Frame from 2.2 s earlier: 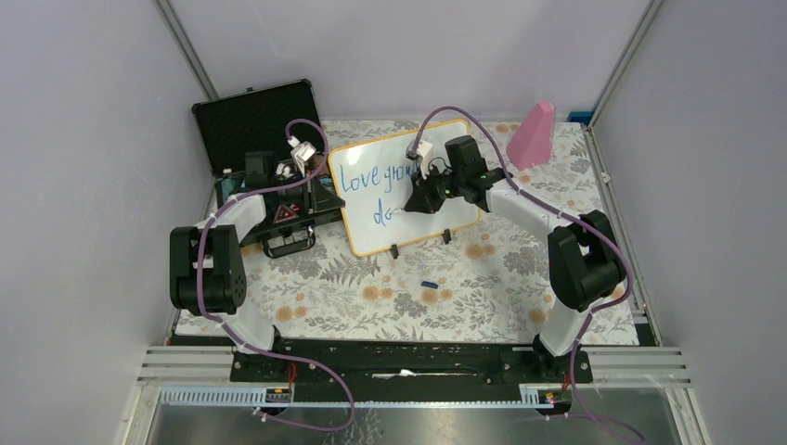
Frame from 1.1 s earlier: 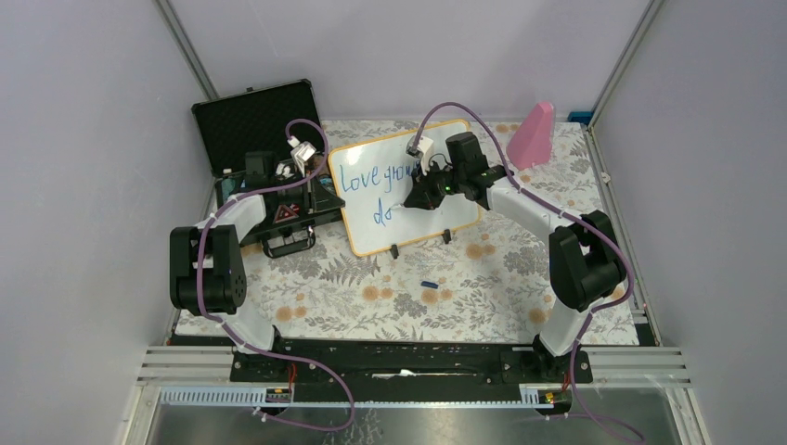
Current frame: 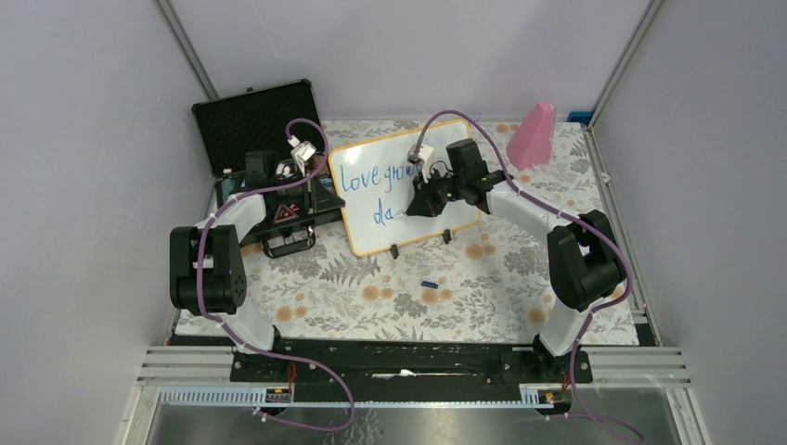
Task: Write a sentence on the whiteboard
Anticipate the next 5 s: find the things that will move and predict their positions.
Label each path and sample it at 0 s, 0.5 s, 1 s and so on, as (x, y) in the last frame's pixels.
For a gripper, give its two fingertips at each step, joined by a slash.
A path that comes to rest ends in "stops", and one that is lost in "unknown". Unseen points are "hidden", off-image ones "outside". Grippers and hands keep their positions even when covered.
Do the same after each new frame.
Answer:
whiteboard marker: (412, 213) (413, 213) (414, 205) stops

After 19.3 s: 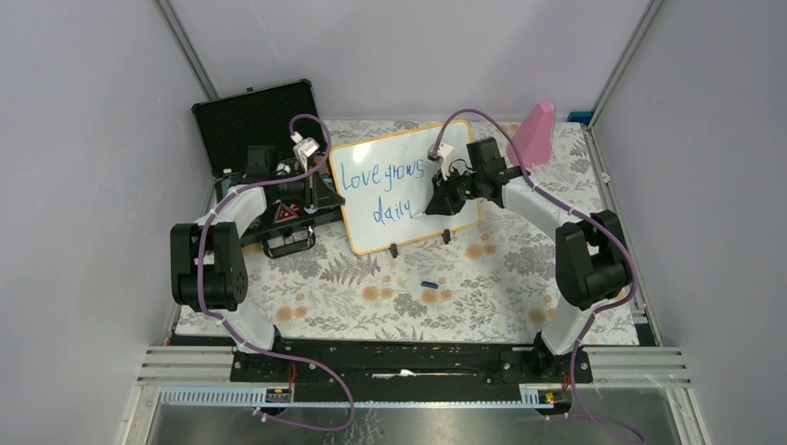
whiteboard marker: (429, 211) (427, 216) (424, 210) (427, 217) (448, 215) (445, 213) (439, 211) (437, 210) (437, 209) (438, 211) (437, 201)
robot's right gripper: (428, 210)/(428, 209) (424, 216)/(424, 215) (421, 210)/(422, 209) (424, 216)/(425, 215) (445, 215)/(446, 214) (443, 213)/(444, 212) (436, 209)/(437, 208) (434, 210)/(434, 209) (434, 208)/(435, 208) (435, 210)/(436, 209) (433, 201)/(434, 200)

